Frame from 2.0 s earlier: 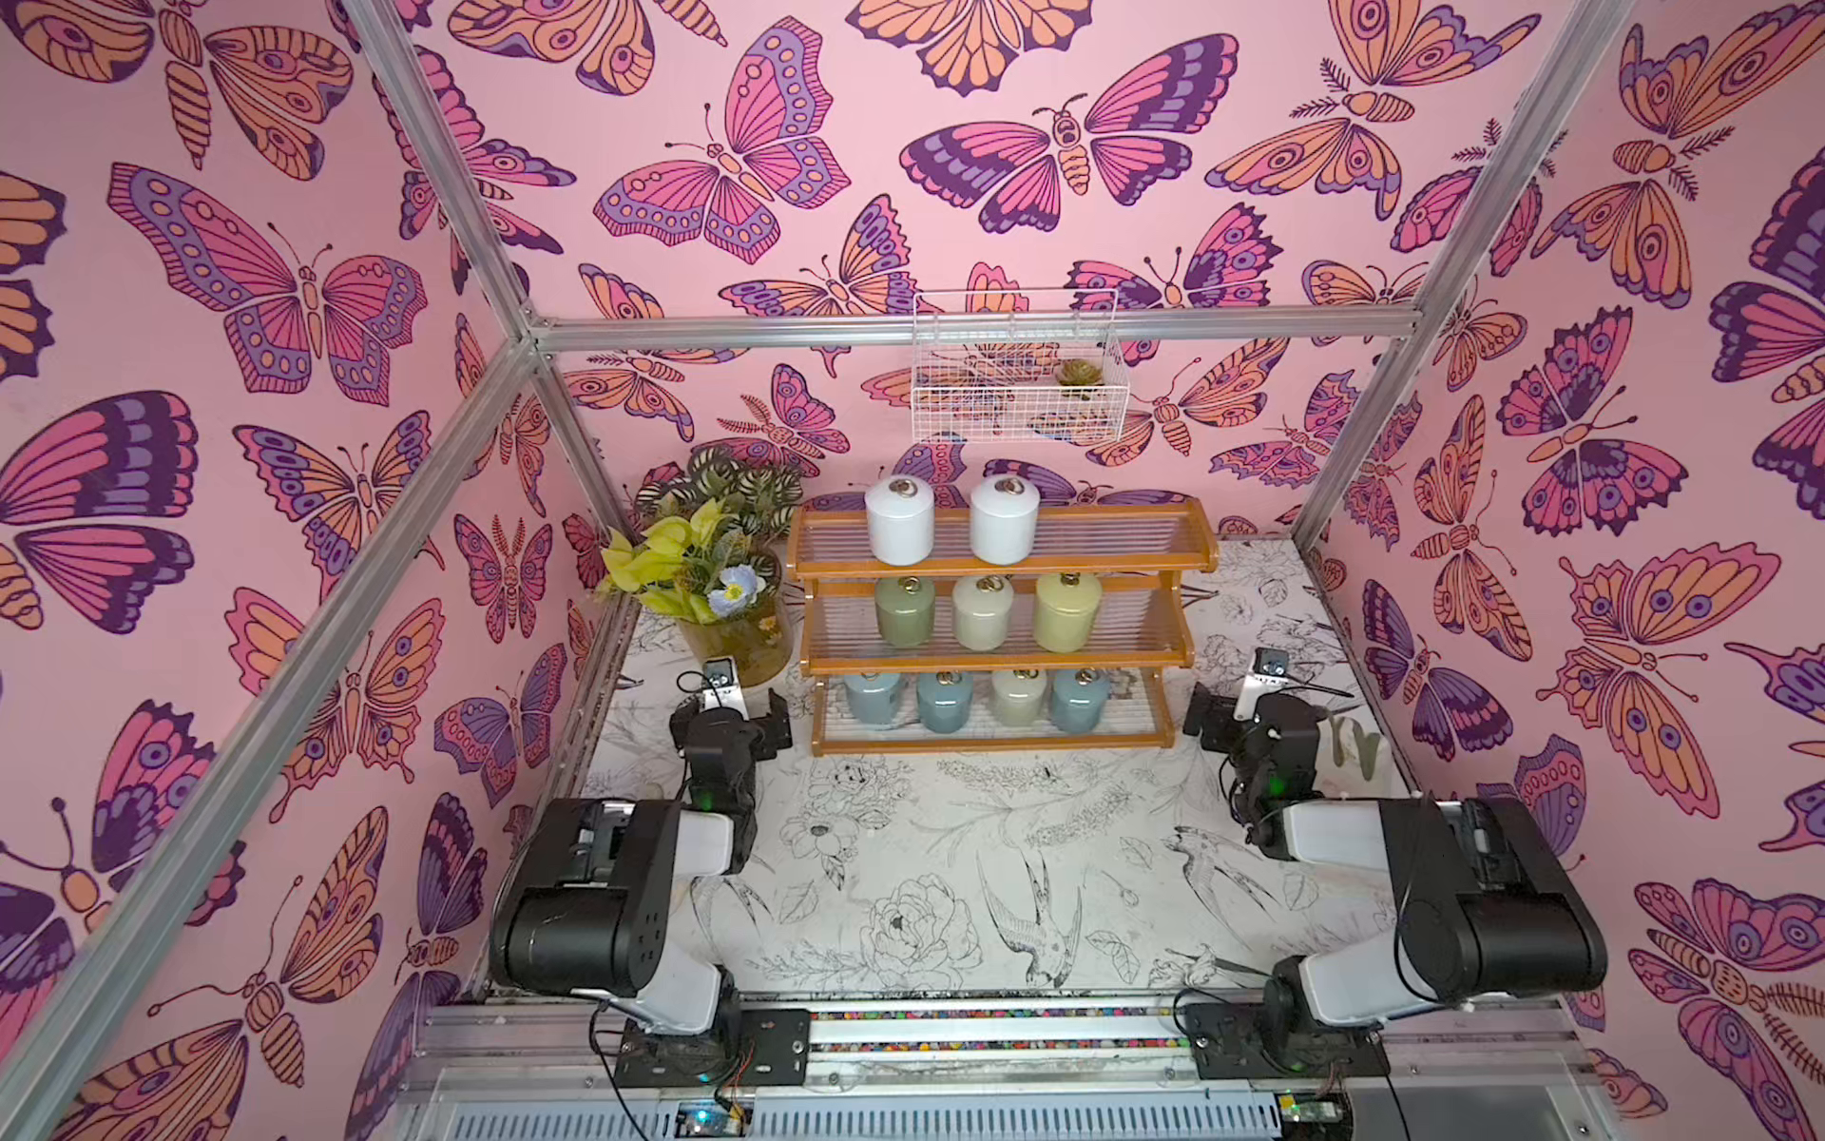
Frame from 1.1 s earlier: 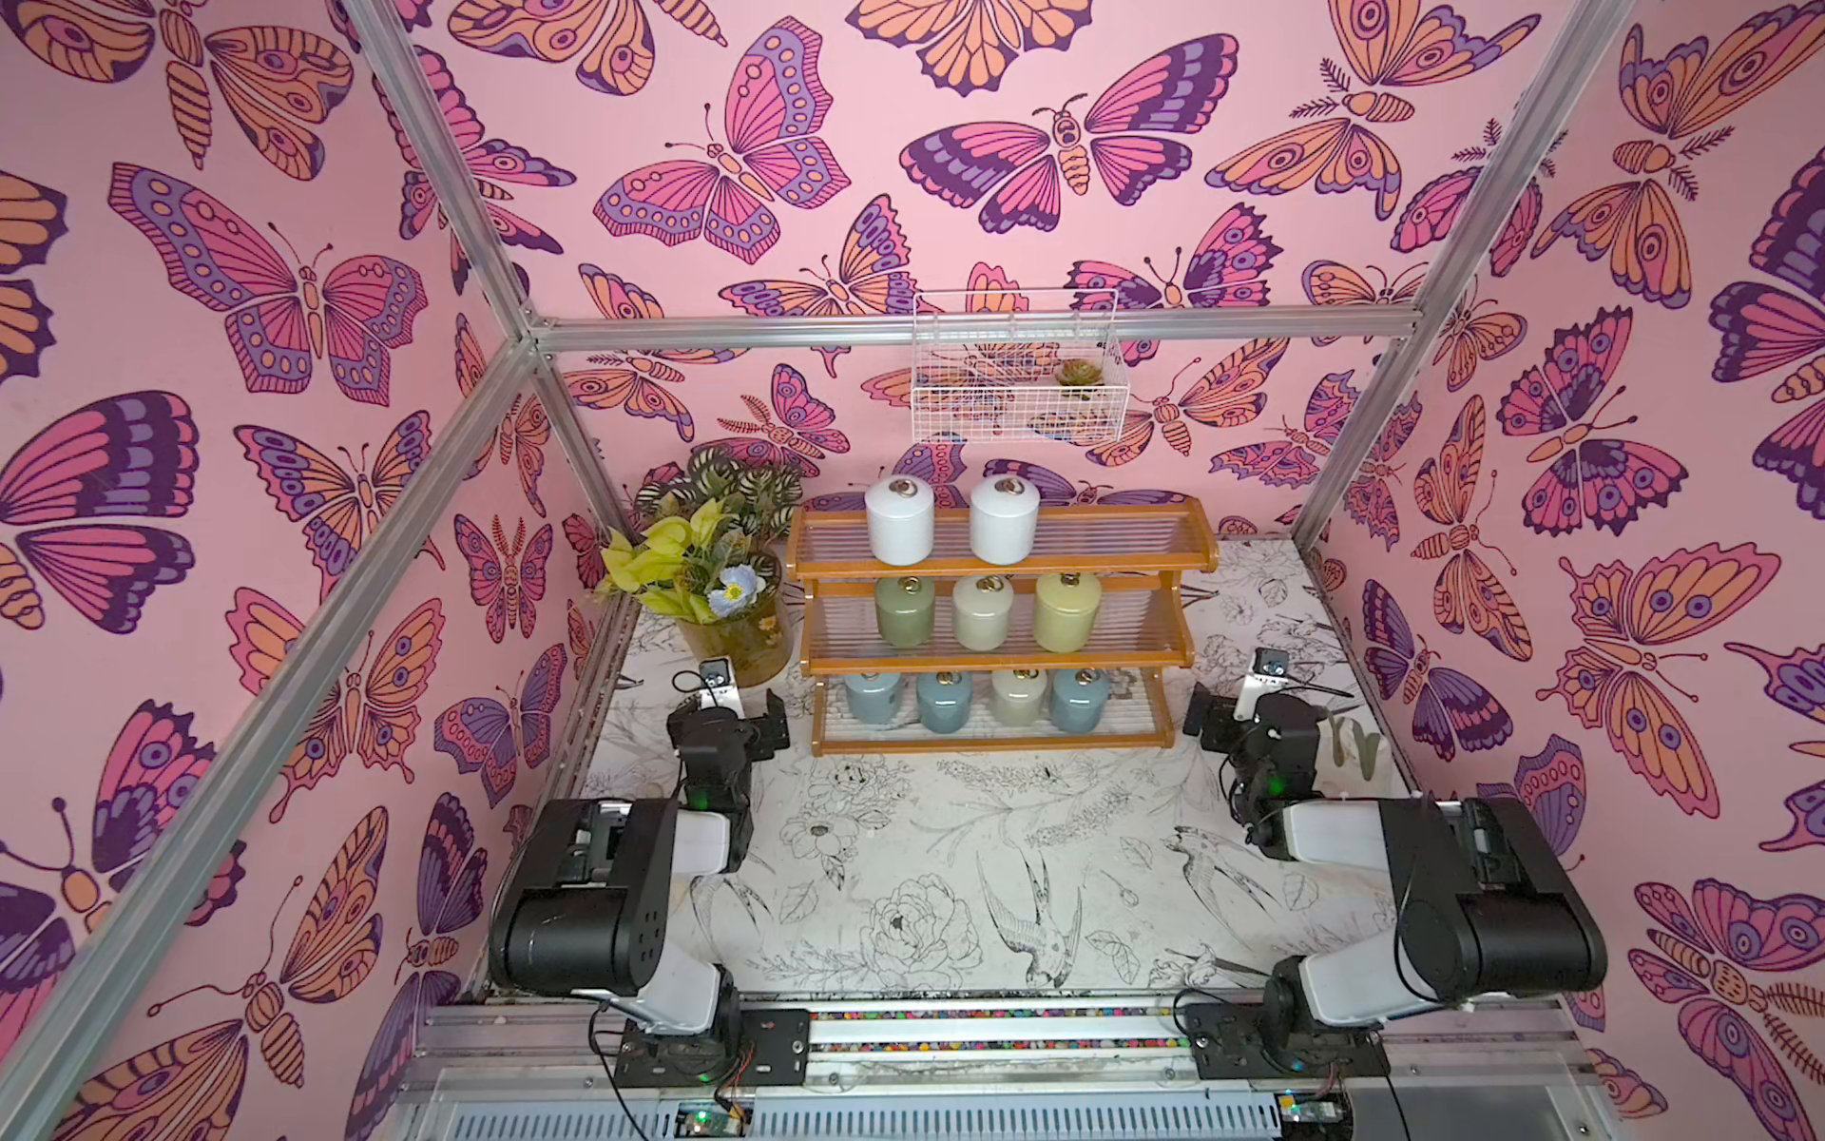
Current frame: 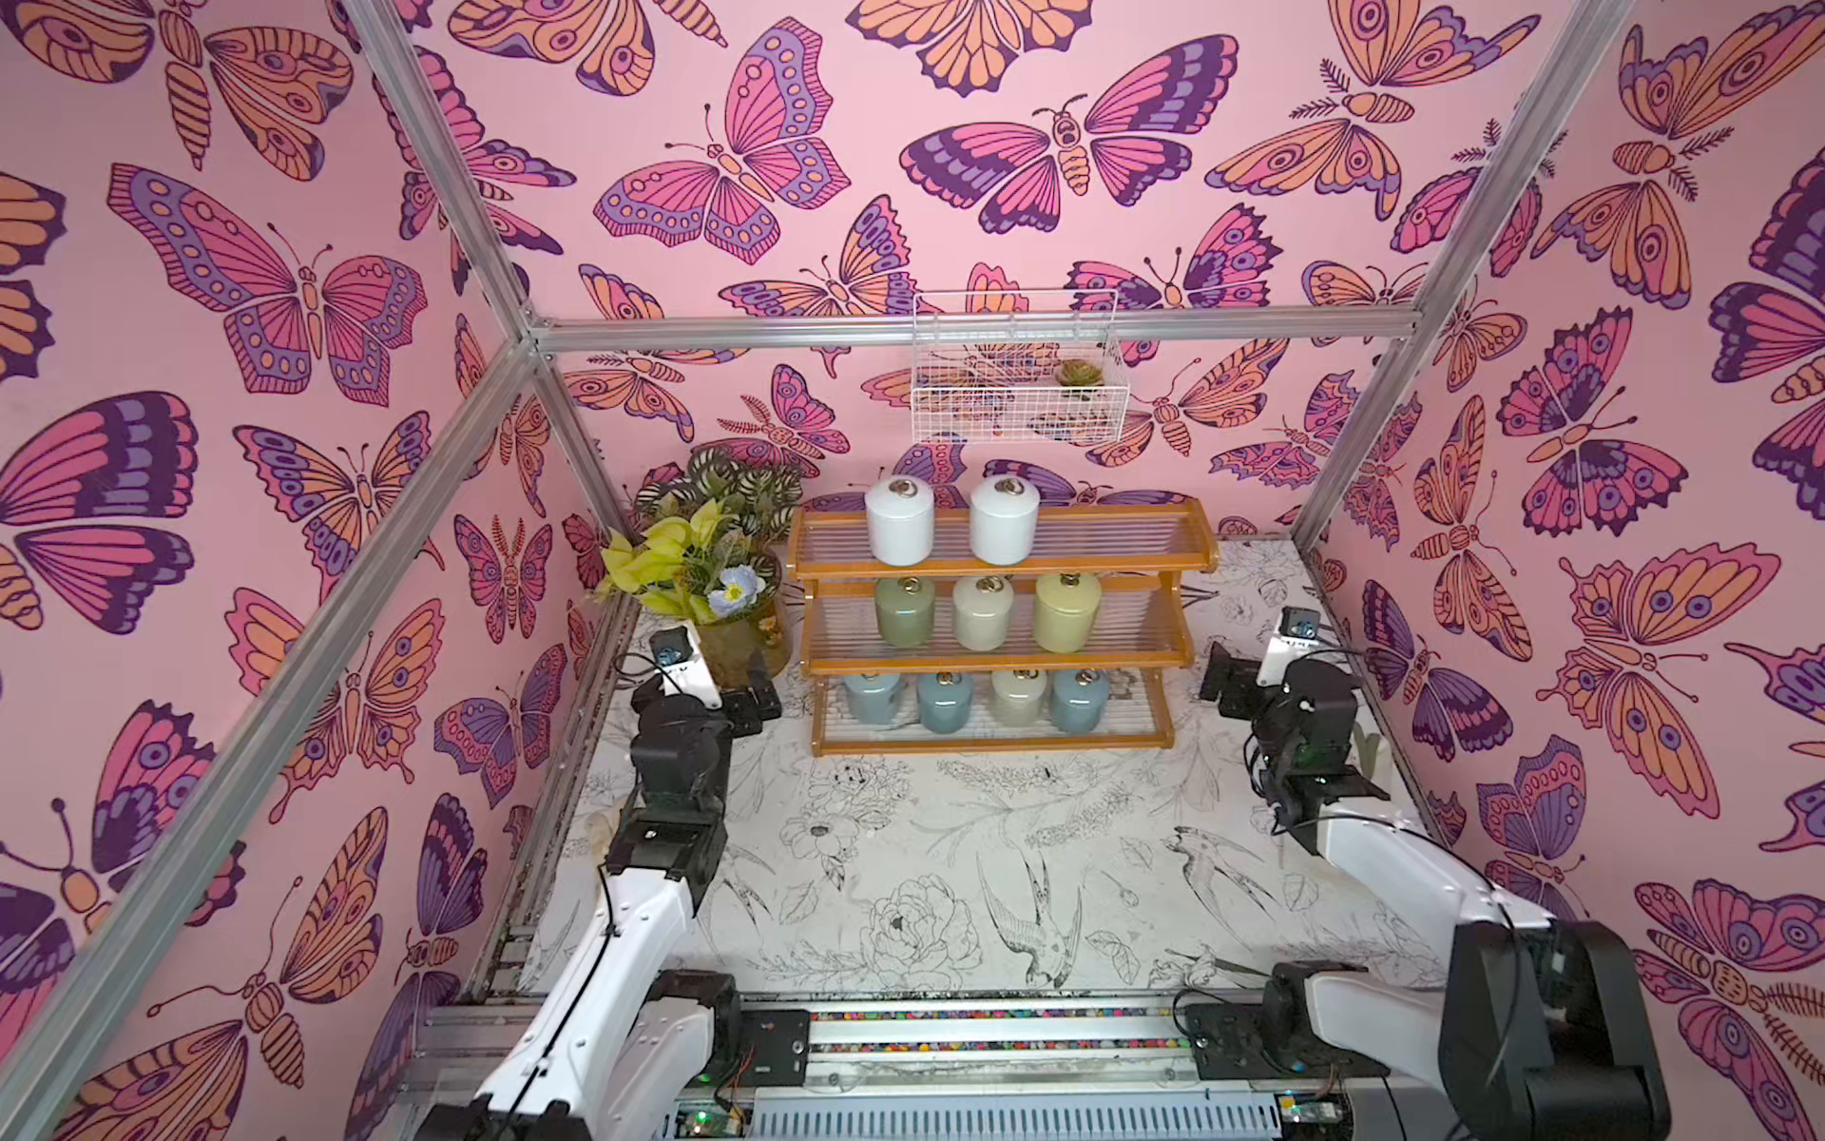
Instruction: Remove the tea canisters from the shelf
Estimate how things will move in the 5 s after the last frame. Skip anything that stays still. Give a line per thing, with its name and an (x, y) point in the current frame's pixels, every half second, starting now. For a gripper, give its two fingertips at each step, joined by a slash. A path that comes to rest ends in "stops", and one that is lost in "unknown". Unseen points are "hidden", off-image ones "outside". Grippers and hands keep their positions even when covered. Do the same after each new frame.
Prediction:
white tea canister: (1004, 519) (1004, 519) (1004, 519) (1004, 519) (1001, 519) (1001, 519) (1003, 517) (1004, 516) (1007, 513) (952, 613) (898, 713)
robot's left gripper: (674, 665)/(755, 649) (708, 624)/(787, 615) (773, 612)/(841, 609) (787, 609)/(853, 611) (792, 605)/(856, 610) (792, 606)/(855, 610) (792, 606)/(856, 610) (789, 606)/(854, 609) (786, 612)/(851, 613) (773, 611)/(841, 608) (741, 606)/(814, 597)
robot's right gripper: (1214, 646)/(1291, 656) (1120, 590)/(1199, 572) (1077, 505)/(1153, 478) (1009, 491)/(1070, 457) (981, 495)/(1034, 458) (972, 506)/(1021, 465) (962, 515)/(1006, 478) (965, 511)/(1002, 479) (966, 512)/(1003, 476) (977, 547)/(1009, 495) (866, 737)/(878, 678)

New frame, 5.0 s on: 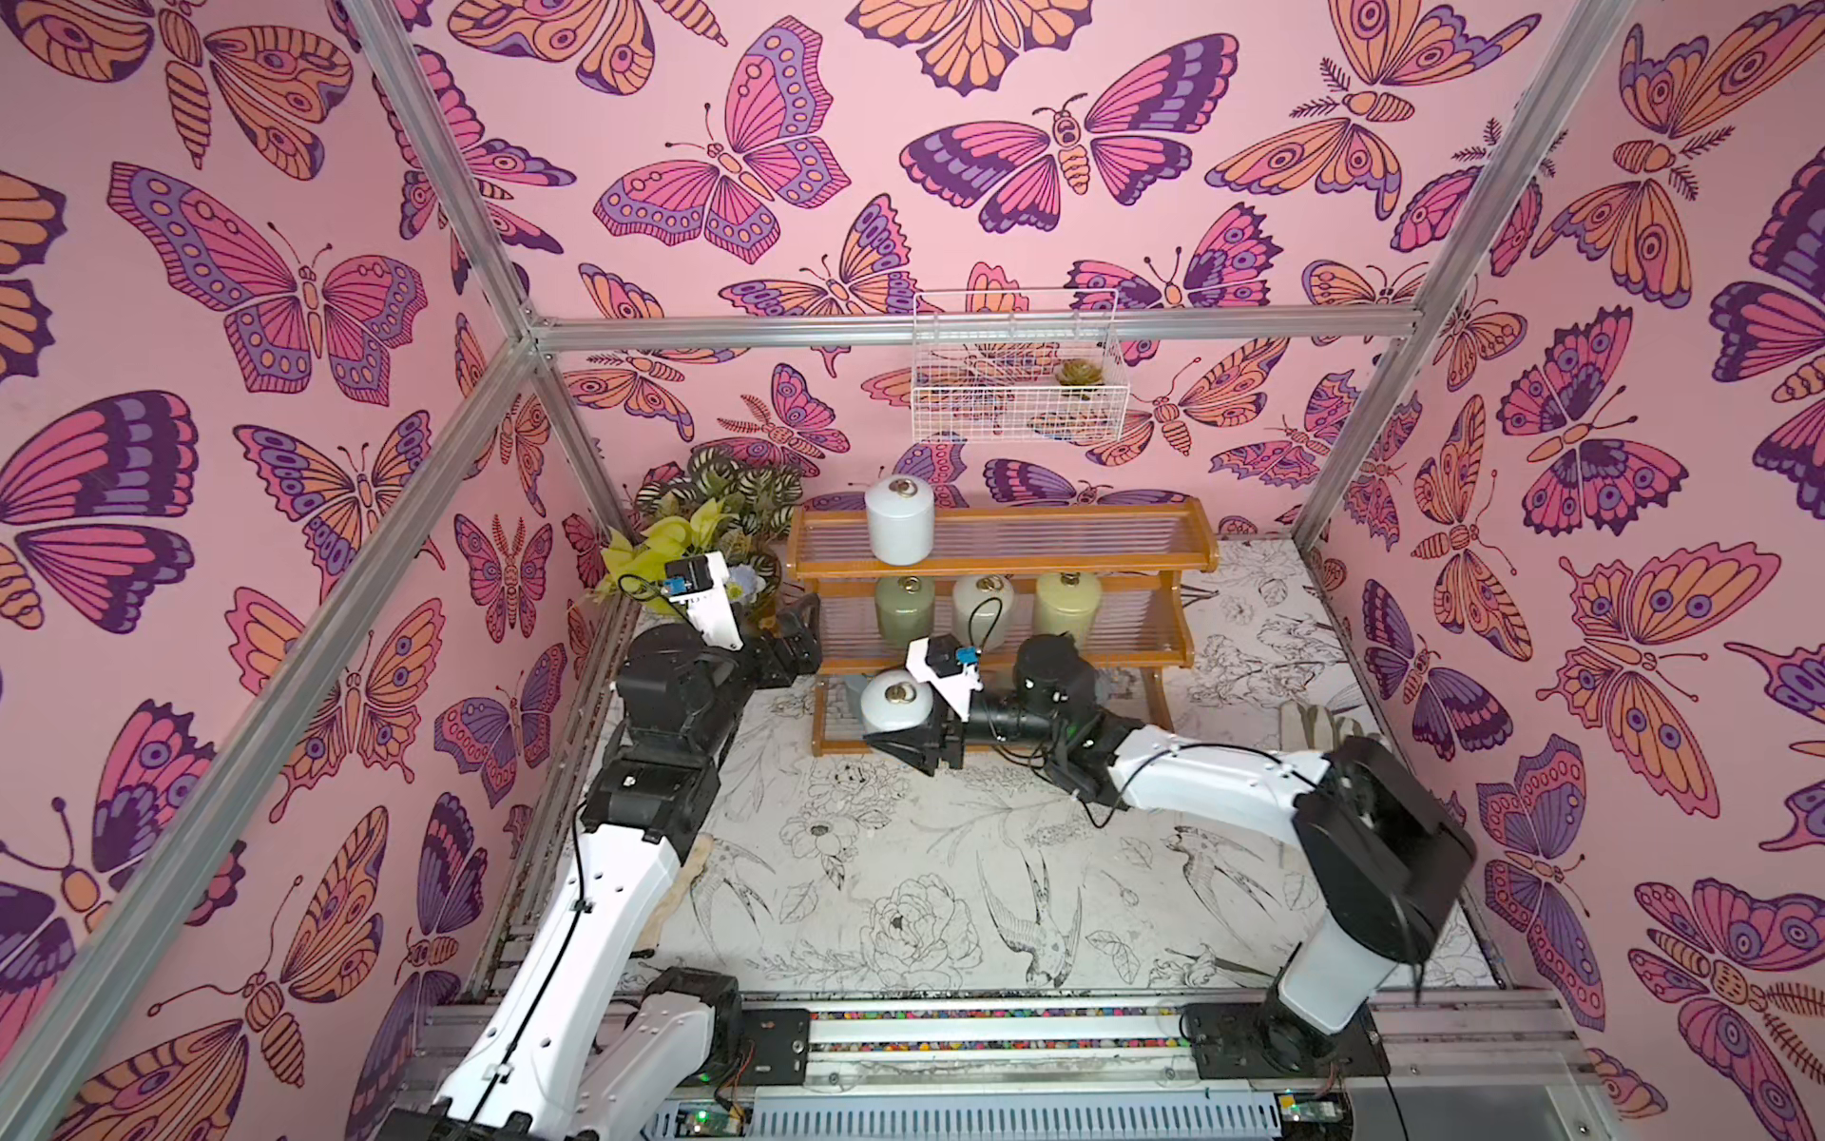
white tea canister: (898, 713) (879, 747) (859, 781) (856, 790) stops
robot's right gripper: (866, 737)/(878, 678) (837, 774)/(850, 724) (830, 796)/(842, 748) (818, 814)/(829, 750) (830, 739)/(841, 662) (892, 502)/(939, 426) (908, 481)/(942, 440) (900, 479)/(924, 435) (876, 519)/(894, 469) (869, 540)/(889, 492) (868, 537)/(885, 496)

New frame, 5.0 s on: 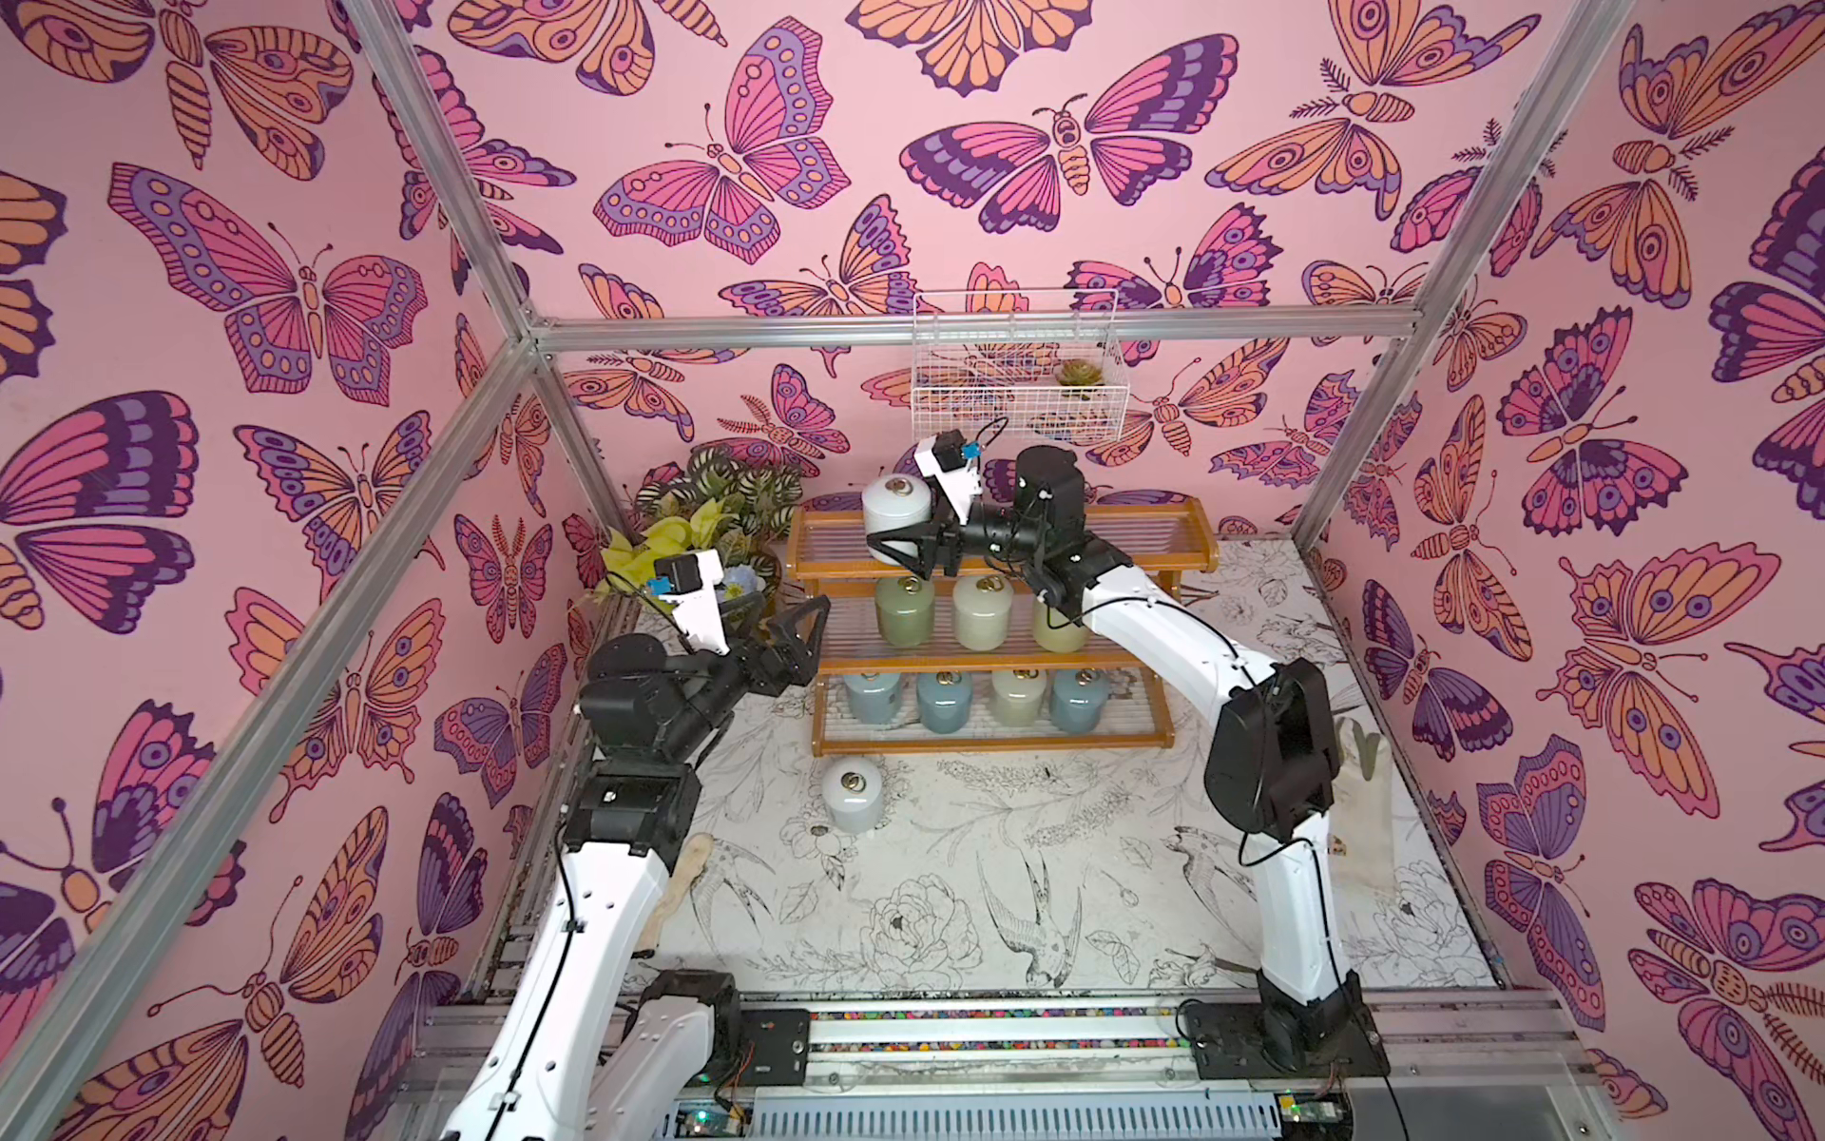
white tea canister: (898, 519) (907, 519) (938, 553) (921, 701) (916, 771) (923, 783) stops
robot's left gripper: (761, 596)/(824, 600) (759, 598)/(823, 601) (753, 605)/(818, 600) (753, 594)/(819, 592) (756, 594)/(822, 591) (757, 591)/(822, 587) (757, 591)/(822, 586) (757, 591)/(822, 586) (765, 583)/(827, 574) (788, 569)/(848, 570) (795, 568)/(854, 572)
robot's right gripper: (868, 537)/(885, 496) (876, 539)/(893, 495) (906, 587)/(918, 532) (893, 767)/(896, 707) (896, 807)/(908, 753) (901, 805)/(921, 757) (897, 807)/(919, 757) (892, 802)/(921, 741) (935, 689)/(984, 632) (1049, 633)/(1118, 604) (1051, 643)/(1118, 620)

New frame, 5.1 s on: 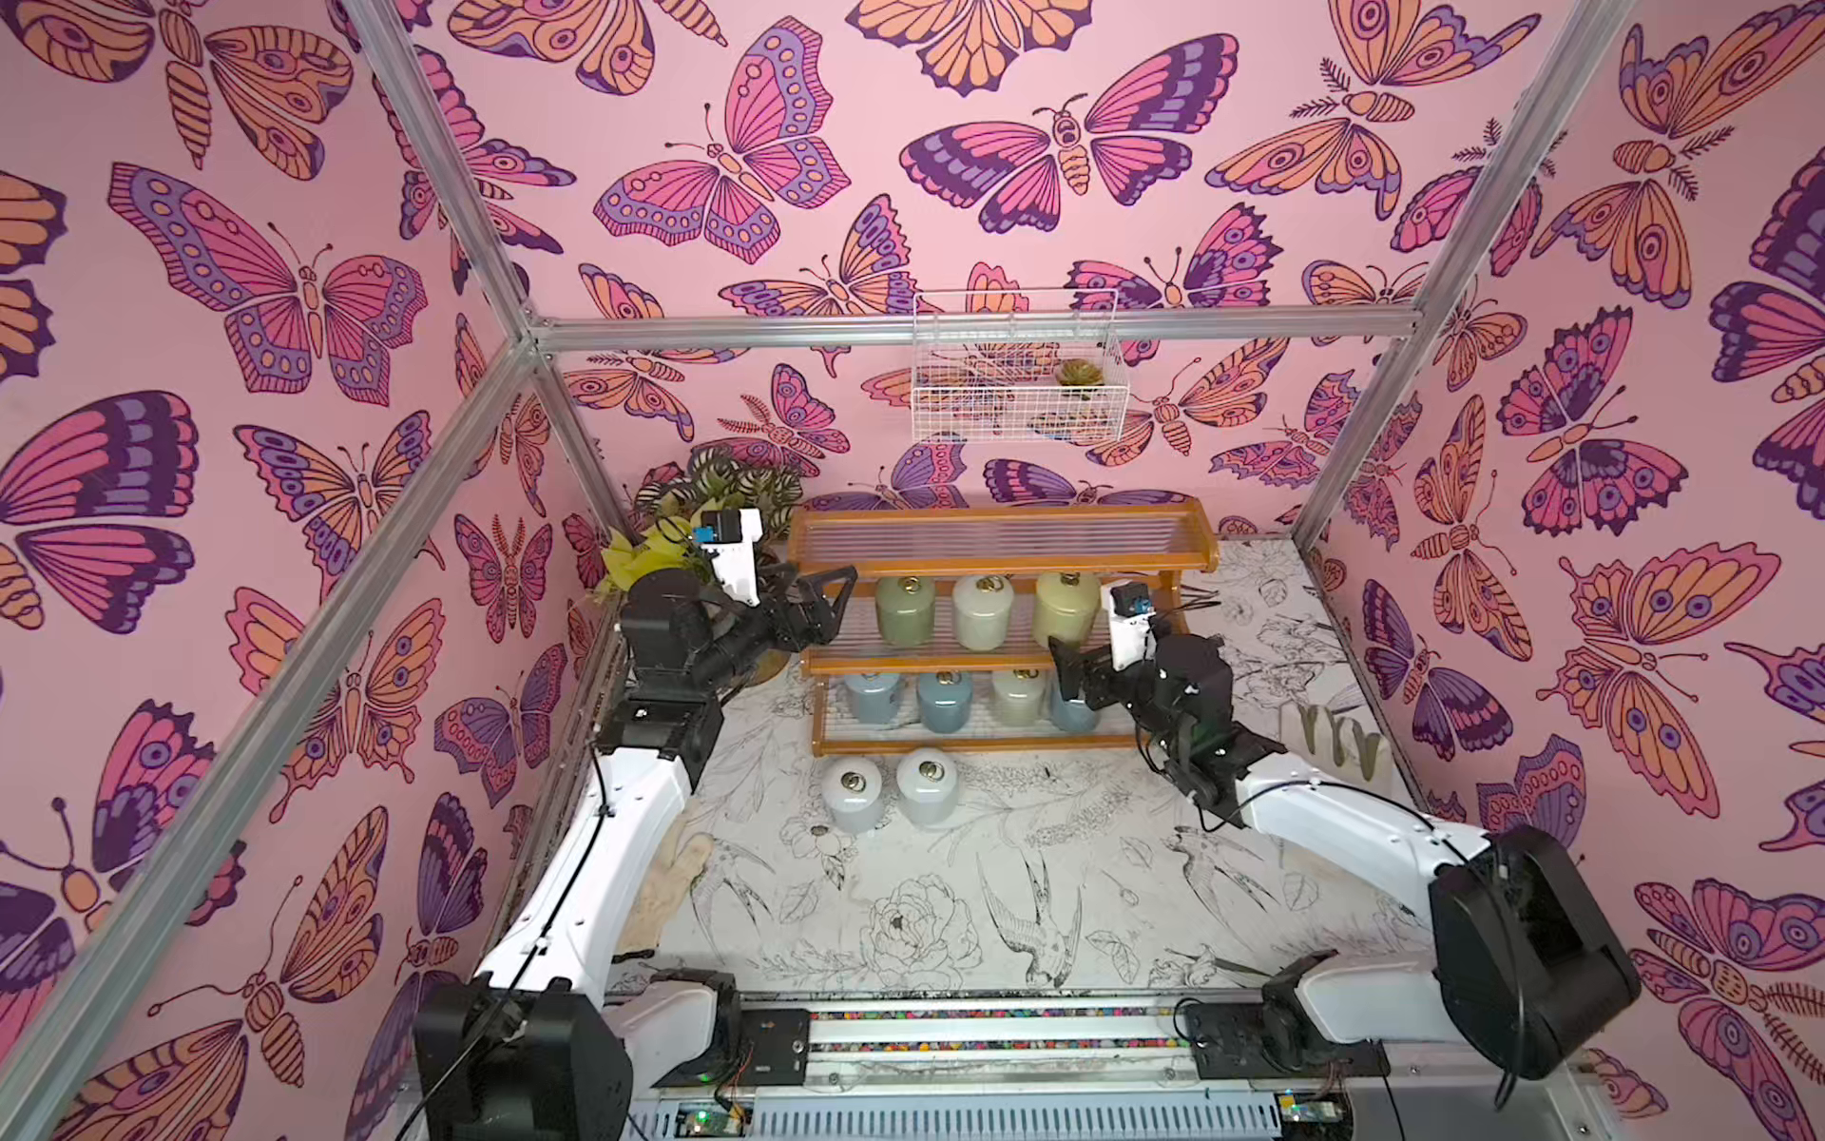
yellow tea canister: (1067, 610) (1066, 610) (1064, 610) (1063, 615) (1057, 647) (1043, 690) (1007, 756) (994, 776) stops
robot's right gripper: (1051, 640)/(1117, 617) (1038, 613)/(1102, 591) (1024, 597)/(1085, 575) (1029, 596)/(1080, 576) (1029, 611)/(1077, 583) (1003, 705)/(1038, 662) (969, 768)/(999, 726) (960, 787)/(989, 743) (953, 786)/(986, 730) (964, 728)/(1009, 671) (969, 643)/(1027, 600)

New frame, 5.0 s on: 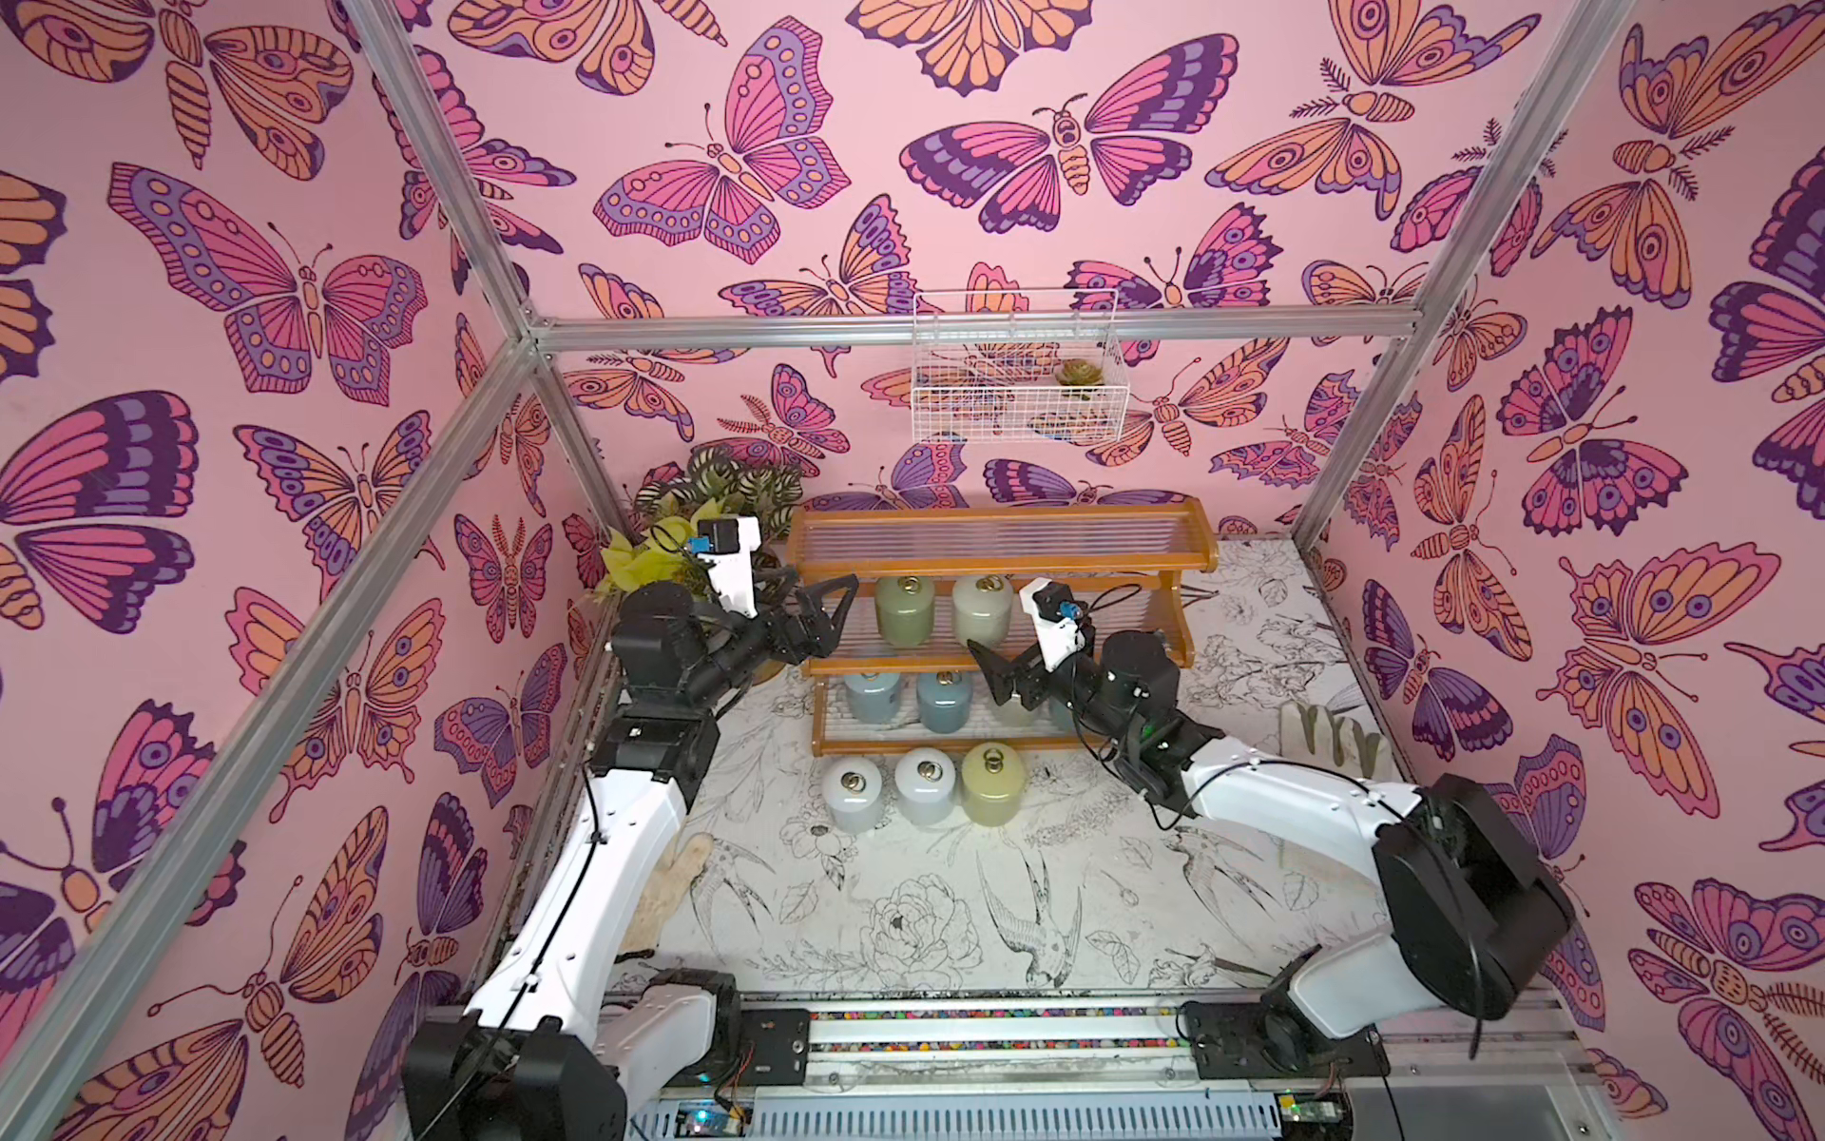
cream tea canister: (981, 610) (981, 610) (981, 610) (981, 608) (983, 637) (935, 729) (892, 813) (862, 850) (838, 862) (820, 852) (818, 850)
robot's right gripper: (970, 643)/(1027, 600) (955, 615)/(1010, 581) (944, 601)/(995, 569) (947, 600)/(989, 572) (953, 628)/(989, 592) (899, 752)/(915, 696) (866, 847)/(865, 784) (842, 892)/(833, 832) (820, 904)/(810, 847) (796, 886)/(788, 821) (797, 868)/(784, 784)

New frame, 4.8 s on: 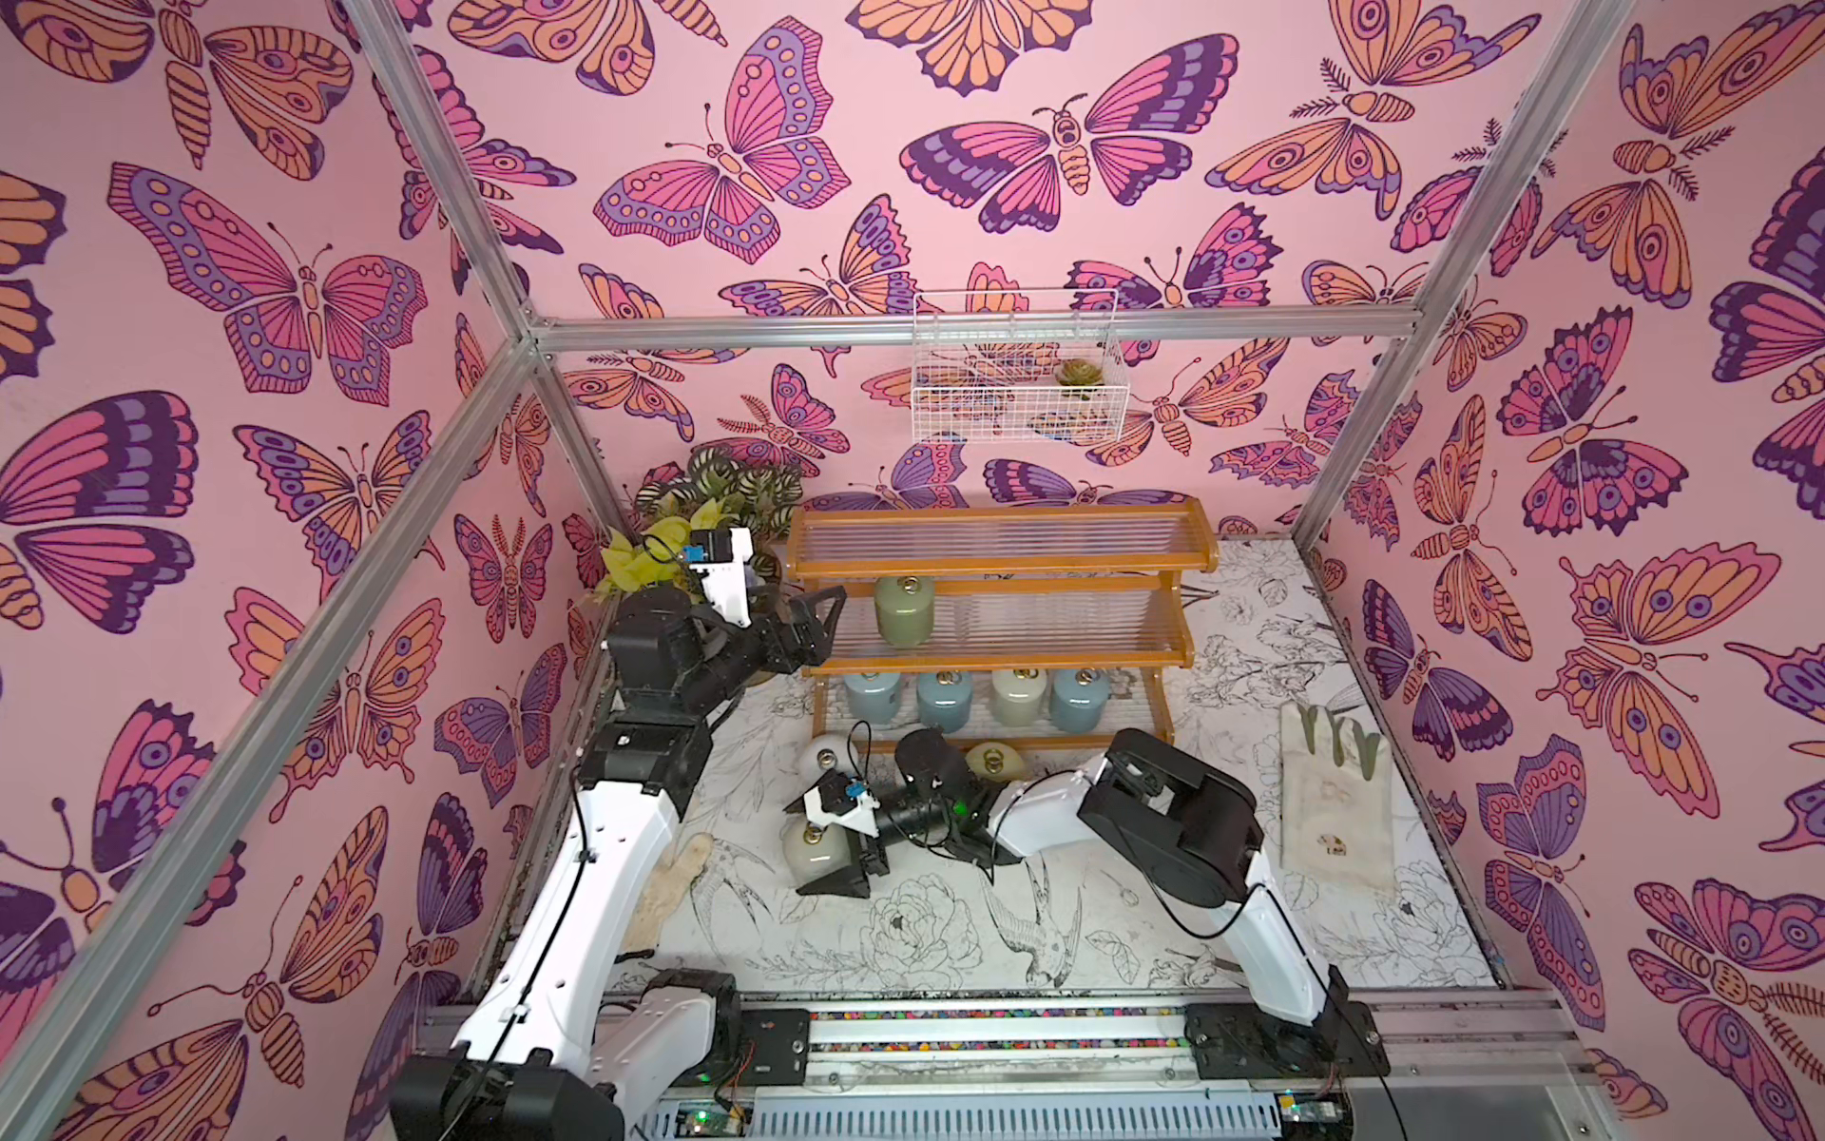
green tea canister: (904, 610) (904, 610) (904, 610) (904, 610) (904, 610) (897, 610) (895, 610) (914, 631) (910, 696) (889, 802) (879, 846)
robot's right gripper: (799, 893)/(787, 815) (832, 708)/(857, 637) (905, 633)/(955, 580) (897, 640)/(947, 596) (875, 615)/(924, 571) (860, 607)/(901, 566) (861, 606)/(897, 569) (880, 625)/(911, 583) (876, 708)/(891, 654) (868, 851)/(863, 783) (860, 876)/(861, 815)

